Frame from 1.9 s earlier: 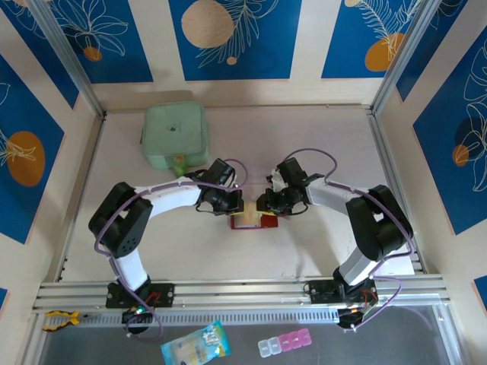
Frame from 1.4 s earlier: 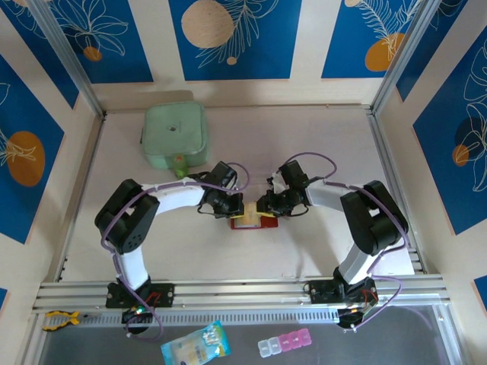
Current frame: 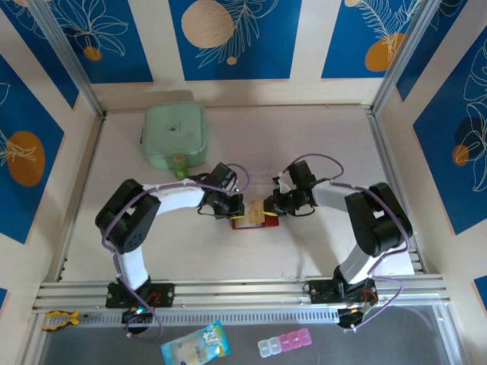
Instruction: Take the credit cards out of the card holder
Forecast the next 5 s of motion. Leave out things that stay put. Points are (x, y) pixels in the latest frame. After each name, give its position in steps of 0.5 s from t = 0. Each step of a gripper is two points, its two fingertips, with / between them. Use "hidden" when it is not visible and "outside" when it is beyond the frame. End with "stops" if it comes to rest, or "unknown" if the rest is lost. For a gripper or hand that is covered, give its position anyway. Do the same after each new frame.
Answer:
gold credit card: (257, 212) (263, 196) (267, 181) (265, 172) (262, 165) (260, 173) (259, 181) stops
robot's left gripper: (244, 213)/(244, 213) (244, 213)/(244, 213) (241, 203)/(242, 202) (230, 203)/(231, 203) (223, 202)/(224, 202) (220, 202)/(222, 202) (219, 204)/(221, 204) (219, 204)/(221, 203) (223, 203)/(224, 203) (228, 204)/(229, 203) (230, 205)/(232, 205)
robot's right gripper: (268, 205)/(268, 205) (276, 197)/(277, 197) (280, 170)/(280, 170) (276, 162)/(276, 162) (272, 156)/(272, 156) (270, 164)/(270, 164) (267, 173)/(267, 173) (264, 174)/(264, 169) (265, 168)/(267, 166) (274, 185)/(275, 185) (276, 180)/(277, 180)

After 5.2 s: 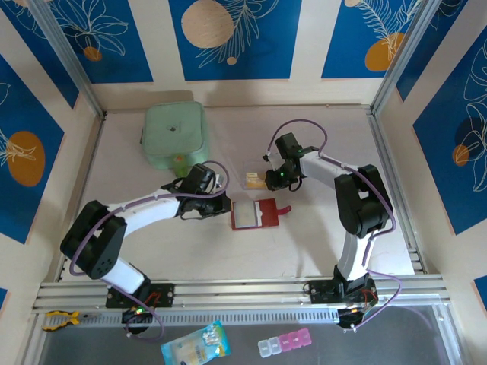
robot's left gripper: (231, 206)/(232, 206) (233, 211)/(234, 210) (233, 217)/(234, 216) (234, 217)/(234, 217) (234, 217)/(235, 217) (232, 216)/(233, 216) (232, 216)/(232, 216) (232, 216)/(232, 216) (232, 216)/(232, 216) (233, 210)/(235, 210) (242, 211)/(247, 210)
robot's right gripper: (276, 180)/(277, 179) (276, 178)/(278, 177) (267, 191)/(270, 191) (260, 197)/(265, 198) (260, 198)/(265, 199) (252, 198)/(259, 201) (244, 203)/(252, 205) (246, 204)/(253, 206) (253, 205)/(260, 208) stops

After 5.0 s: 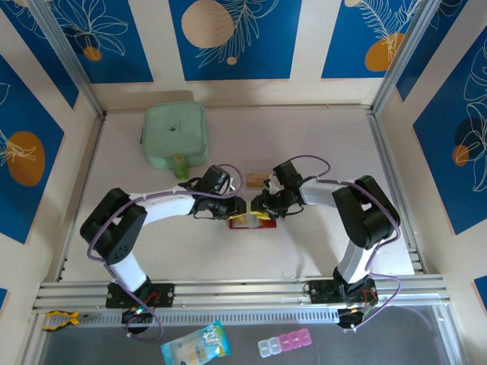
robot's left gripper: (242, 211)/(247, 210) (246, 213)/(251, 211) (251, 205)/(255, 203) (262, 200)/(269, 198) (266, 203)/(273, 200) (267, 201)/(274, 199) (266, 198)/(273, 196) (265, 189)/(272, 187) (240, 201)/(244, 199) (234, 211)/(236, 210) (235, 214)/(237, 213)
robot's right gripper: (255, 205)/(261, 208) (257, 203)/(263, 206) (266, 191)/(272, 195) (275, 191)/(281, 195) (279, 193)/(285, 197) (280, 192)/(286, 196) (280, 191)/(286, 195) (280, 192)/(287, 196) (267, 200)/(272, 203) (256, 201)/(261, 203) (255, 203)/(259, 205)

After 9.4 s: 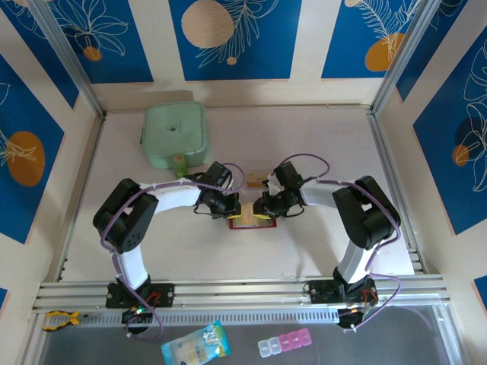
gold credit card: (249, 213) (253, 212) (257, 211) (261, 211) (266, 195) (267, 188) (263, 179) (259, 172) (258, 175) (256, 178) (256, 179)
robot's left gripper: (241, 213)/(241, 213) (241, 213)/(241, 213) (241, 213)/(241, 213) (241, 213)/(241, 212) (242, 207)/(244, 206) (238, 207)/(240, 206) (234, 204)/(236, 203) (232, 202)/(234, 202) (232, 203)/(234, 203) (231, 209)/(232, 209) (233, 212)/(233, 212)
robot's right gripper: (258, 207)/(261, 208) (259, 208)/(260, 208) (265, 205)/(265, 205) (272, 202)/(272, 202) (278, 187)/(278, 187) (278, 178)/(278, 178) (270, 162)/(270, 162) (270, 163)/(270, 163) (271, 166)/(272, 164) (263, 177)/(264, 175) (254, 190)/(256, 190)

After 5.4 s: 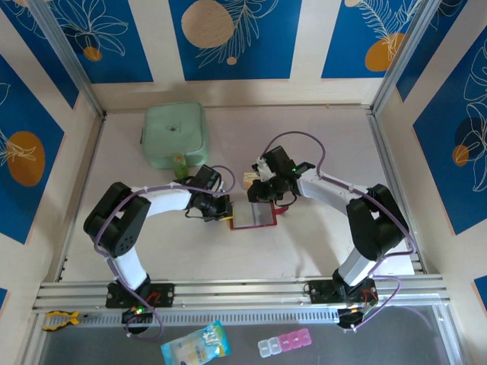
robot's left gripper: (233, 214)/(233, 214) (231, 215)/(232, 215) (231, 215)/(231, 215) (231, 215)/(231, 215) (231, 215)/(231, 215) (231, 215)/(231, 215) (230, 214)/(231, 213) (236, 207)/(241, 205) (240, 211)/(245, 209) (244, 208)/(249, 206) (253, 201)/(258, 199)
robot's right gripper: (254, 191)/(256, 191) (252, 197)/(255, 198) (247, 201)/(253, 202) (245, 203)/(252, 205) (246, 204)/(253, 206) (252, 203)/(258, 205) (254, 205)/(259, 206) (254, 205)/(259, 207) (254, 205)/(259, 207) (256, 197)/(261, 199) (267, 191)/(272, 193)

